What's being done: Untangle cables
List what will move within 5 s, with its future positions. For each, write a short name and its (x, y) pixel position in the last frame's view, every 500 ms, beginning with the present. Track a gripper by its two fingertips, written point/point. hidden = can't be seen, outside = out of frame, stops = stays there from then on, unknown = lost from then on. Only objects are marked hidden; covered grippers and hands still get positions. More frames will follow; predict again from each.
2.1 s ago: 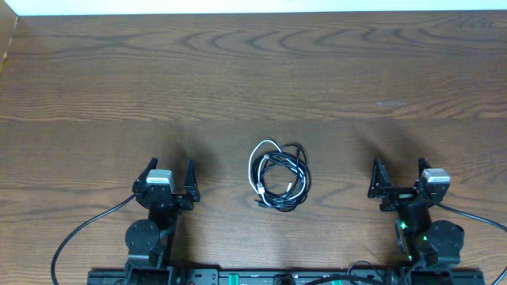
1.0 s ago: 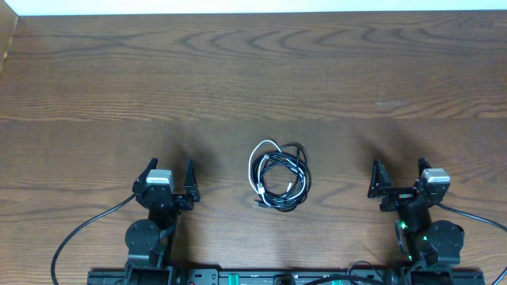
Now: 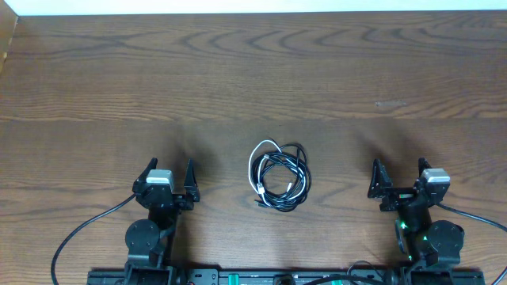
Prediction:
robot's left gripper: (157, 159)/(191, 161) (157, 159)/(191, 161) (157, 159)/(190, 161) (157, 159)/(190, 161) (163, 160)/(195, 162) (152, 143)/(187, 143) (180, 173)/(202, 173) (184, 189)/(204, 186) (187, 190)/(207, 188) (205, 186)/(206, 186) (238, 168)/(250, 173)
robot's right gripper: (376, 160)/(417, 160) (376, 160)/(417, 160) (374, 161)/(414, 159) (374, 161)/(414, 159) (367, 162)/(407, 155) (369, 152)/(410, 147) (334, 158)/(366, 156) (292, 170)/(321, 160) (295, 156)/(296, 155) (297, 150)/(297, 150) (291, 113)/(291, 113)

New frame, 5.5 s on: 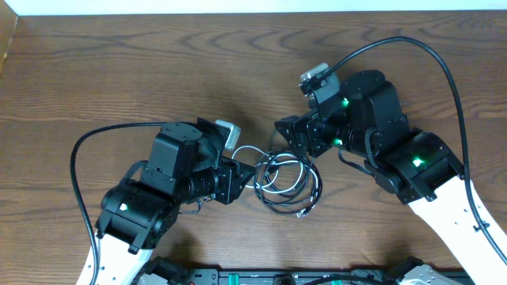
black cable: (288, 178) (290, 177) (290, 177) (290, 177) (289, 174) (285, 167) (278, 161) (269, 155) (265, 153) (264, 153) (259, 156)
white cable: (276, 176) (278, 175) (278, 175) (278, 175) (277, 174) (272, 169) (264, 161) (258, 155) (255, 152) stops
robot's left gripper: (240, 164)/(255, 170) (243, 167)/(253, 171) (237, 164)/(248, 167) (235, 168)/(245, 171) (236, 168)/(245, 171) (229, 155)/(238, 159) (215, 162)/(223, 167) (204, 171)/(211, 174) (199, 169)/(203, 170) (200, 164)/(202, 165) (196, 165)/(211, 167)
robot's right gripper: (276, 125)/(307, 106) (300, 162)/(329, 150) (296, 183)/(309, 174) (278, 163)/(287, 160) (254, 172)/(271, 169) (251, 157)/(266, 155) (256, 150)/(256, 150) (240, 133)/(240, 133) (299, 89)/(299, 89) (308, 160)/(329, 156) (270, 176)/(291, 170)

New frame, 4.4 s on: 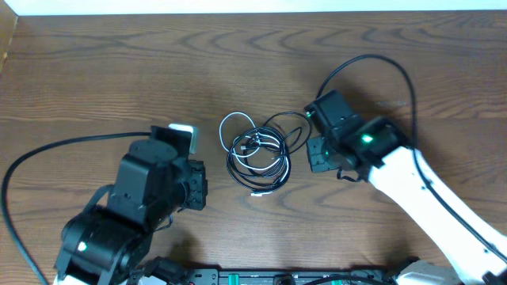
black cable: (265, 153) (260, 156) (255, 160) (258, 160) (278, 106) (282, 124) (286, 141) (282, 151) (281, 156) (275, 157) (262, 172)
white cable: (255, 152) (252, 153) (247, 155) (250, 152) (283, 98) (288, 123) (294, 148) (285, 158) (287, 158) (281, 154) (268, 165)
robot's left gripper: (200, 163)/(201, 164) (196, 165)/(211, 167) (196, 165)/(212, 167) (197, 166)/(213, 169) (235, 160)/(249, 166) (246, 147)/(265, 157) (252, 120)/(279, 136) (265, 120)/(289, 134) (270, 140)/(272, 140) (257, 140)/(259, 142) (236, 162)/(238, 163)
robot's right gripper: (317, 154)/(327, 152) (276, 175)/(297, 170) (261, 169)/(276, 165) (282, 172)/(282, 172) (288, 109)/(288, 109) (288, 108)/(288, 108) (292, 103)/(292, 103) (280, 111)/(280, 111) (371, 87)/(371, 87) (342, 108)/(391, 97) (277, 138)/(313, 112)

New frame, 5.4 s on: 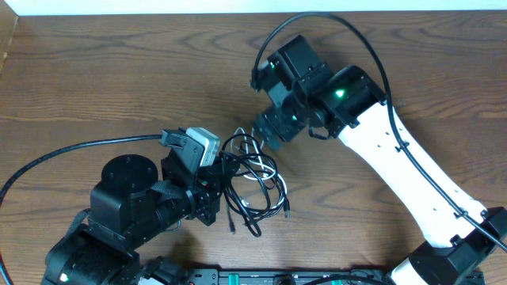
black cable: (252, 184) (254, 186) (255, 187) (258, 183) (273, 174) (257, 166) (290, 146) (294, 165) (291, 190) stops
white cable: (258, 173) (262, 178) (265, 182) (269, 174) (269, 194) (255, 203) (301, 160) (306, 180) (301, 212) stops
robot's left gripper: (236, 162)/(238, 163) (236, 162)/(238, 163) (236, 162)/(238, 164) (236, 162)/(239, 163) (235, 165)/(237, 166) (221, 158)/(223, 160) (266, 118)/(268, 120) (250, 126)/(279, 143) (238, 158)/(267, 172) (220, 168)/(251, 186) (218, 172)/(249, 191)
robot's right gripper: (257, 129)/(290, 101) (235, 113)/(276, 106) (251, 144)/(262, 143) (277, 126)/(278, 126) (399, 96)/(399, 96) (432, 100)/(432, 100) (338, 108)/(371, 105) (317, 136)/(356, 122) (306, 170)/(345, 155) (292, 224)/(321, 196) (279, 237)/(298, 212)

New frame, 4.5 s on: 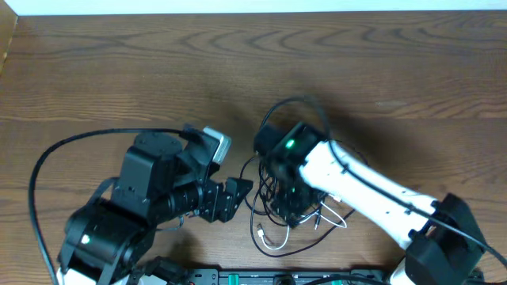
white cable: (301, 212) (300, 212) (299, 212) (299, 212) (298, 213) (289, 214) (285, 218) (285, 220) (283, 220) (280, 220) (277, 219)
robot's left gripper: (220, 168)/(251, 186) (218, 172)/(249, 191) (218, 173)/(249, 191) (218, 173)/(249, 191) (218, 173)/(249, 191) (218, 173)/(249, 191) (218, 173)/(249, 191) (218, 173)/(249, 191) (218, 171)/(249, 191) (218, 171)/(249, 191) (206, 161)/(240, 176)
robot's right gripper: (292, 224)/(321, 196) (279, 237)/(298, 212) (270, 215)/(274, 210) (280, 210)/(286, 205) (285, 221)/(298, 210) (260, 205)/(276, 191) (267, 236)/(281, 220) (276, 235)/(276, 235) (261, 211)/(263, 209) (255, 240)/(273, 219) (250, 248)/(267, 226)

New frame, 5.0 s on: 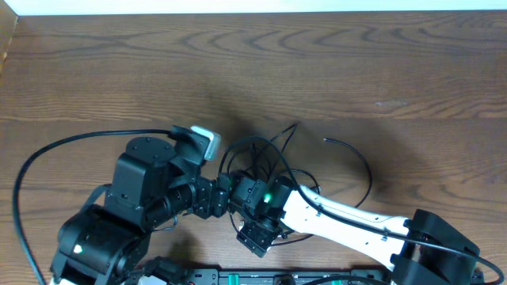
black cable: (287, 186) (287, 186) (287, 186) (289, 185) (296, 139) (304, 133) (311, 139) stops
white cable: (277, 219) (277, 219) (276, 221) (277, 220) (266, 147) (272, 136) (283, 145) (283, 145) (283, 145) (284, 145) (290, 149)
robot's left gripper: (206, 161)/(240, 176) (157, 152)/(198, 158) (139, 161)/(180, 162) (139, 165)/(181, 167) (141, 169)/(182, 171) (144, 169)/(184, 171) stops
robot's right gripper: (250, 248)/(267, 226) (253, 249)/(271, 226) (258, 243)/(271, 227) (261, 232)/(261, 232) (269, 123)/(269, 123) (293, 130)/(293, 130) (293, 135)/(333, 127) (287, 141)/(319, 135) (298, 145)/(322, 141) (307, 146)/(307, 146) (320, 75)/(320, 75)

